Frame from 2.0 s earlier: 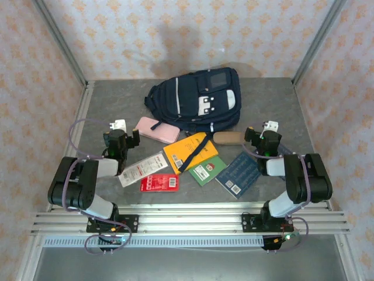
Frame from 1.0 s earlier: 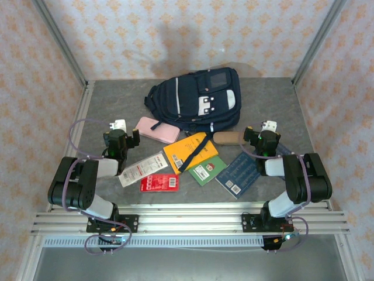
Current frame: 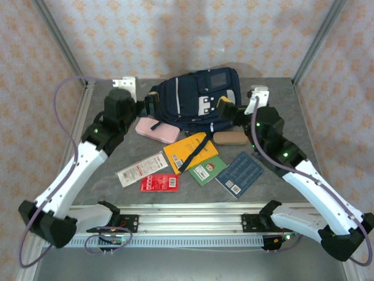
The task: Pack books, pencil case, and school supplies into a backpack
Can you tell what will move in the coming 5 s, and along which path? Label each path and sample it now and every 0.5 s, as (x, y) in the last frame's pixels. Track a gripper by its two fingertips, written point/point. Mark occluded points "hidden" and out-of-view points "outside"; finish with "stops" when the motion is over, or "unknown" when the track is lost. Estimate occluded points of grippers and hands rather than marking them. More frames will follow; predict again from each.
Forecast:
navy backpack: (195, 100) (195, 100) (197, 100) (198, 100) (203, 98) (197, 113) (191, 130) (191, 131) (191, 131) (193, 130) (196, 126)
tan glasses case: (230, 138) (230, 138) (230, 138) (230, 138) (230, 138) (231, 146) (233, 152) stops
blue book with barcodes: (240, 174) (240, 174) (240, 174) (240, 174) (240, 174) (239, 180) (239, 186) stops
robot's left gripper: (133, 93)/(157, 97) (158, 95)/(175, 93) (170, 102)/(178, 102) (176, 99)/(176, 99) (188, 80)/(188, 80) (179, 105)/(179, 105) (171, 133)/(171, 133) (170, 136)/(170, 136) (171, 138)/(171, 138) (166, 138)/(170, 136) (167, 149)/(176, 149)
robot's right gripper: (217, 103)/(242, 95) (203, 124)/(222, 121) (211, 140)/(227, 137) (215, 142)/(230, 140) (218, 139)/(234, 137) (218, 140)/(235, 136) (204, 139)/(219, 136) (182, 141)/(192, 139) (171, 140)/(177, 139) (173, 138)/(173, 138) (180, 119)/(180, 119)

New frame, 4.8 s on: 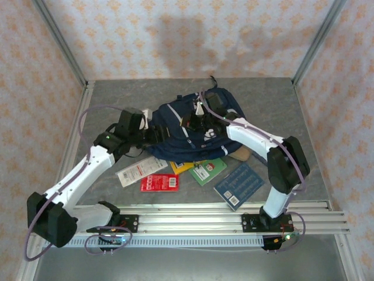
robot's left gripper: (162, 138)/(171, 136) (178, 165)/(185, 168) (188, 160)/(197, 166) (195, 156)/(203, 162) (195, 157)/(195, 157) (197, 160)/(201, 163) (202, 159)/(207, 163) (204, 156)/(204, 156) (200, 160)/(200, 160) (194, 161)/(194, 161) (191, 162)/(196, 166)
robot's right gripper: (178, 126)/(178, 126) (182, 114)/(182, 114) (181, 115)/(181, 115) (181, 116)/(181, 116) (182, 118)/(182, 118) (182, 119)/(182, 119) (183, 119)/(183, 119) (183, 120)/(183, 120) (184, 121)/(184, 121) (187, 123)/(187, 123) (187, 124)/(187, 124)

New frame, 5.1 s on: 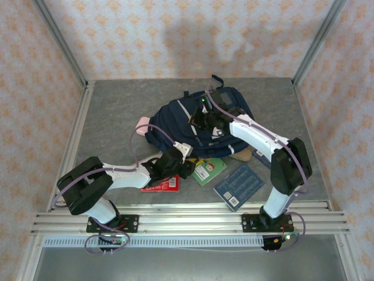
navy backpack: (201, 125) (203, 123) (204, 123) (204, 123) (204, 124) (203, 125) (204, 126) (206, 127) (207, 127) (208, 125) (212, 123)
robot's left gripper: (191, 163)/(197, 167) (200, 159)/(206, 164) (204, 160)/(204, 160) (198, 162)/(198, 162) (184, 160)/(184, 160) (177, 158)/(177, 158) (181, 161)/(181, 161) (186, 163)/(186, 163) (189, 164)/(189, 164) (187, 163)/(187, 163) (181, 156)/(181, 156)
robot's right gripper: (187, 124)/(187, 124) (187, 124)/(187, 124) (187, 124)/(187, 124) (189, 123)/(189, 123) (190, 124)/(190, 124) (190, 125)/(191, 125) (204, 122)/(207, 124) (200, 149)/(208, 160) (190, 156)/(196, 164) (197, 155)/(197, 155) (205, 151)/(205, 151)

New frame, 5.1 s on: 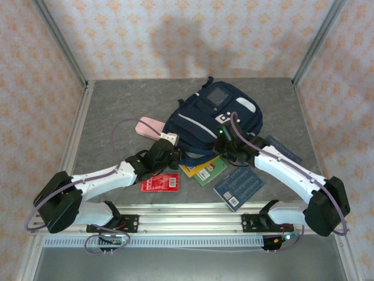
navy backpack: (213, 122) (219, 123) (222, 124) (223, 125) (222, 125) (222, 124) (221, 123) (220, 120) (220, 119) (225, 119) (226, 122)
tan glasses case: hidden (249, 155) (250, 155) hidden hidden hidden hidden (258, 155) stops
yellow book: (198, 156) (209, 155) (214, 157) (217, 158) (218, 158) (218, 158) (219, 156) (219, 154) stops
dark blue book: (277, 158) (279, 158) (282, 159) (283, 159) stops
robot's left gripper: (182, 155)/(182, 155) (188, 154)/(188, 154) (196, 155)/(196, 155) (199, 156)/(199, 156) (198, 159)/(198, 159) (198, 159)/(198, 159) (193, 150)/(193, 150) (190, 142)/(190, 142) (186, 135)/(186, 135) (187, 128)/(187, 128) (190, 123)/(190, 123)
robot's right gripper: (212, 150)/(212, 150) (226, 149)/(234, 151) (213, 147)/(221, 154) (199, 149)/(206, 160) (199, 153)/(204, 162) (204, 155)/(204, 155) (209, 146)/(210, 147) (218, 140)/(218, 140) (222, 139)/(223, 139) (222, 139)/(222, 139) (223, 140)/(228, 142)

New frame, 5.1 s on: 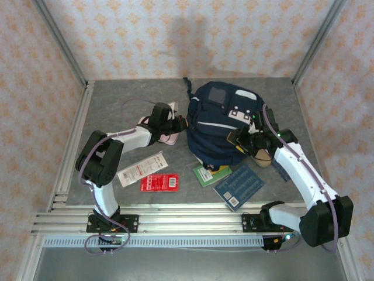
navy backpack: (226, 122) (228, 127) (228, 130) (227, 130) (226, 128) (221, 124) (215, 119) (213, 117) (213, 117) (209, 114) (207, 113)
robot's left gripper: (190, 124)/(190, 124) (196, 133)/(196, 133) (197, 135)/(197, 135) (192, 136)/(192, 136) (192, 128)/(192, 128) (185, 121)/(185, 121) (176, 104)/(180, 103) (162, 107)/(169, 106) (155, 131)/(162, 130) (153, 136)/(161, 136) (155, 140)/(163, 139)
robot's right gripper: (225, 141)/(232, 145) (210, 142)/(220, 140) (198, 153)/(204, 142) (204, 144)/(204, 144) (204, 141)/(204, 141) (203, 143)/(203, 143) (200, 144)/(206, 134) (198, 148)/(201, 136) (199, 144)/(199, 144) (193, 124)/(193, 124) (184, 115)/(192, 111)

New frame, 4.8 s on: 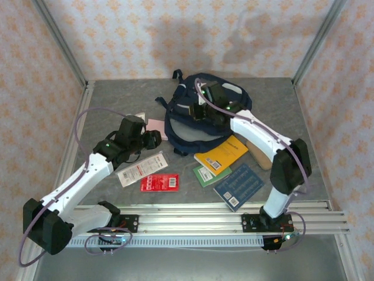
tan glasses case: (260, 154) (260, 154) (259, 155) (258, 156) (258, 151) (245, 144) (228, 139) (217, 138) (210, 137) (206, 136) (198, 132)
robot's left gripper: (154, 138)/(162, 138) (156, 141)/(165, 140) (162, 143)/(170, 143) (162, 144)/(171, 144) (164, 144)/(172, 144) (177, 148)/(188, 150) (188, 150)/(203, 157) (197, 150)/(209, 158) (206, 149)/(216, 156) (206, 149)/(210, 152) (197, 150)/(201, 153)
robot's right gripper: (187, 112)/(189, 111) (214, 120)/(230, 118) (241, 145)/(262, 147) (244, 145)/(260, 149) (250, 138)/(261, 142) (240, 125)/(251, 130) (221, 122)/(231, 127) (214, 120)/(223, 126) (204, 120)/(212, 127) (202, 121)/(210, 128) (199, 119)/(213, 123)

